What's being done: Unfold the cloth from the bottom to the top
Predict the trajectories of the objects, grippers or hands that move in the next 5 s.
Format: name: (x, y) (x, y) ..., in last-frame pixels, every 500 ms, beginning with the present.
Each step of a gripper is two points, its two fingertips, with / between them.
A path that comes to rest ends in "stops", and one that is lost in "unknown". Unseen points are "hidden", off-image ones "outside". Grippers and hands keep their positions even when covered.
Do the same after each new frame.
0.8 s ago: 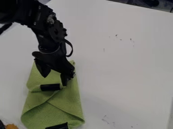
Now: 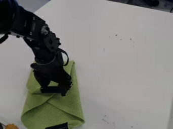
green cloth with black tape: (52, 97) (52, 97) (52, 97) (51, 97) (52, 92) (54, 86) (56, 82) stops
black robot gripper: (44, 87)/(63, 96) (45, 87)/(62, 95) (47, 86)/(63, 94) (52, 88)/(59, 92) (57, 72)/(62, 75) (63, 52)/(66, 54) (67, 41)/(71, 43) (70, 37)/(77, 42) (72, 32)/(81, 40) (74, 32)/(82, 42) (72, 36)/(80, 45)

